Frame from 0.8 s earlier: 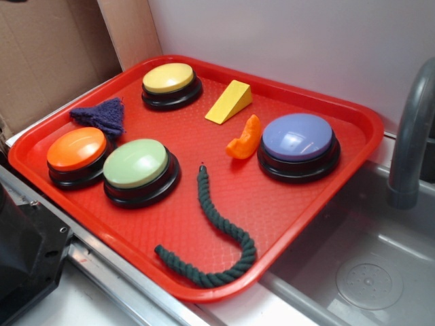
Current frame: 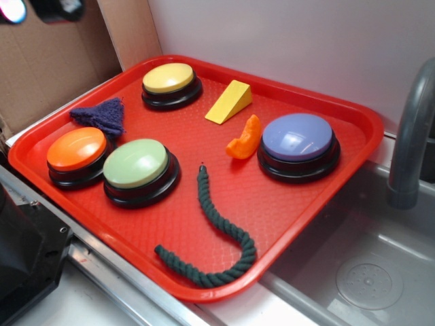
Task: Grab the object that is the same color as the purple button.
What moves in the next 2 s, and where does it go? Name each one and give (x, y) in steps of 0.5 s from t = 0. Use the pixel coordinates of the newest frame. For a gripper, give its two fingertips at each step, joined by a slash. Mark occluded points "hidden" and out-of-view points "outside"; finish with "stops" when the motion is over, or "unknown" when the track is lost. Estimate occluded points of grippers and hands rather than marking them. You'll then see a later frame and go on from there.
robot's right gripper: (24, 25)/(69, 22) (72, 81)/(123, 70) (89, 113)/(135, 105) (95, 125)/(135, 116) (104, 126)/(129, 122)

